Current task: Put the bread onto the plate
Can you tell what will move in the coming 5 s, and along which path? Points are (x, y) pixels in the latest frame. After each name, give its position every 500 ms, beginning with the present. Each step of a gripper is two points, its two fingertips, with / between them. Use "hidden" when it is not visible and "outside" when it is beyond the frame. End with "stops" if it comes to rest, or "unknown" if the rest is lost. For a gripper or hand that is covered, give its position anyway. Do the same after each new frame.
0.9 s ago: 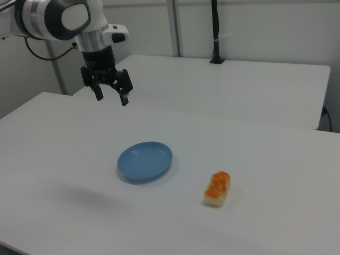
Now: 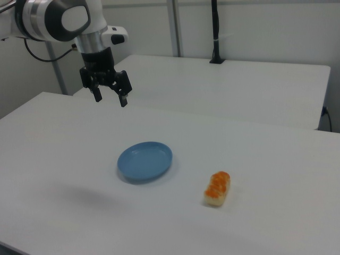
orange-topped bread: (217, 189) (217, 189) (217, 189) (217, 189) (216, 188) (216, 188) (204, 183) (180, 171) (157, 159) (144, 154) (144, 155)
gripper: (124, 106)/(100, 101) (136, 107)/(112, 106) (178, 125)/(149, 126) (222, 161)/(194, 159) (228, 180)/(204, 171) (227, 189)/(204, 182) (211, 179)/(201, 177) (155, 146)/(147, 143) (142, 151)/(135, 148) (150, 156)/(137, 152) (146, 145)/(129, 136)

